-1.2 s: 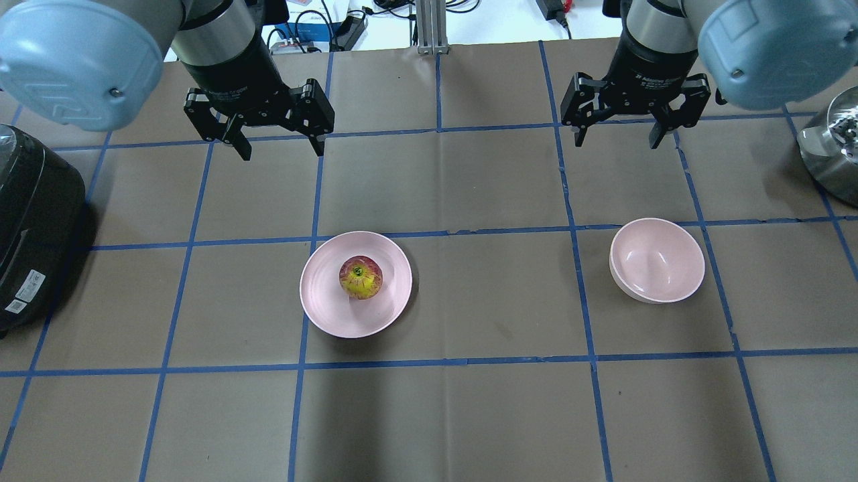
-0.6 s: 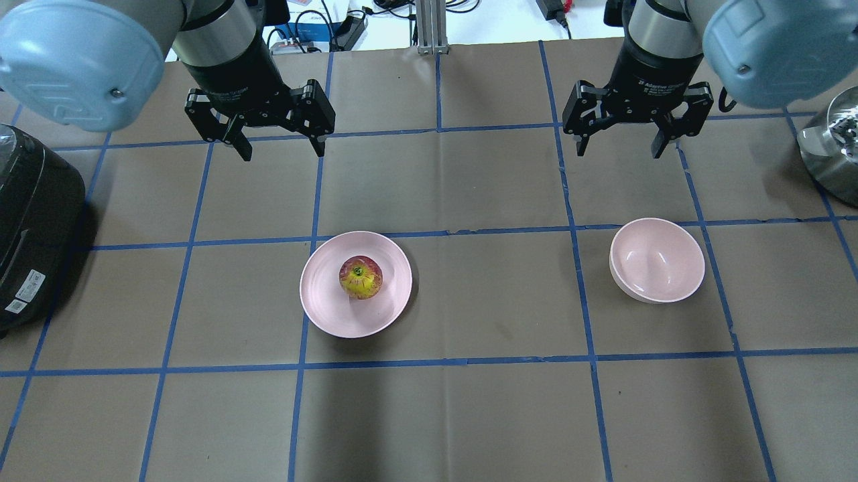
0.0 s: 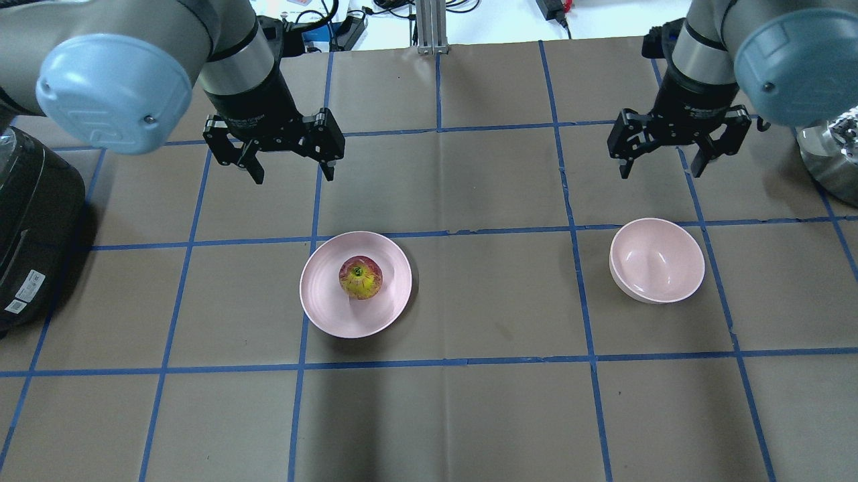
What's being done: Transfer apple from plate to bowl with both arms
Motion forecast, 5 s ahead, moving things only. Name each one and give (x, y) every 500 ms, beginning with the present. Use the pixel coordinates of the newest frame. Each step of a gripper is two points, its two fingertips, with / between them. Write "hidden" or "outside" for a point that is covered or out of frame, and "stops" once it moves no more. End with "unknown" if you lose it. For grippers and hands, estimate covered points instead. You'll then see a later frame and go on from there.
red and yellow apple: (361, 277) (361, 277) (361, 277) (361, 277) (361, 277) (362, 272) (365, 258) (392, 255) (438, 261) (476, 259) (507, 254)
pink bowl: (657, 261) (657, 261) (657, 261) (657, 261) (636, 241) (583, 228) (541, 239) (535, 253) stops
robot's left gripper: (265, 179)/(329, 176) (292, 244)/(351, 237) (314, 273)/(366, 268) (328, 285)/(378, 279) (339, 286)/(388, 281) (345, 284)/(385, 282) (346, 263)/(382, 262) (371, 263)/(410, 259) (414, 276)/(454, 265) (479, 254)/(513, 235) (518, 251)/(546, 227)
robot's right gripper: (626, 174)/(692, 174) (669, 217)/(728, 214) (682, 249)/(734, 247) (691, 262)/(714, 262) (691, 244)/(694, 244) (618, 225)/(620, 225) (583, 244)/(585, 244) (572, 252)/(581, 254) (564, 214)/(611, 222) (624, 143)/(688, 149) (683, 125)/(756, 124)

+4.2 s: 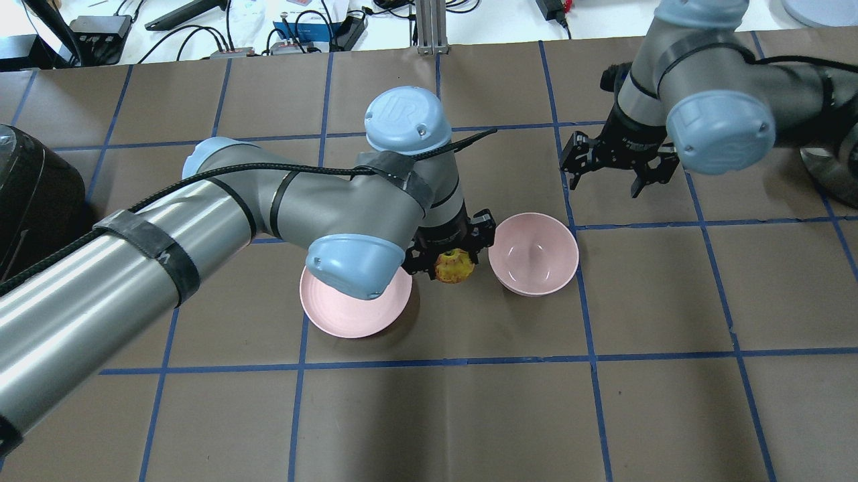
red and yellow apple: (454, 262) (486, 257) (518, 252) (532, 254) (529, 263) stops
robot's left gripper: (433, 274)/(472, 260) (500, 248)/(531, 226) (521, 258)/(548, 234) (520, 267)/(549, 247) (498, 255)/(544, 227) (407, 204)/(465, 180) (276, 167)/(343, 159) (238, 160)/(306, 161) stops
robot's right gripper: (576, 186)/(631, 194) (655, 131)/(723, 134) (685, 125)/(760, 124) (684, 130)/(758, 129) stops

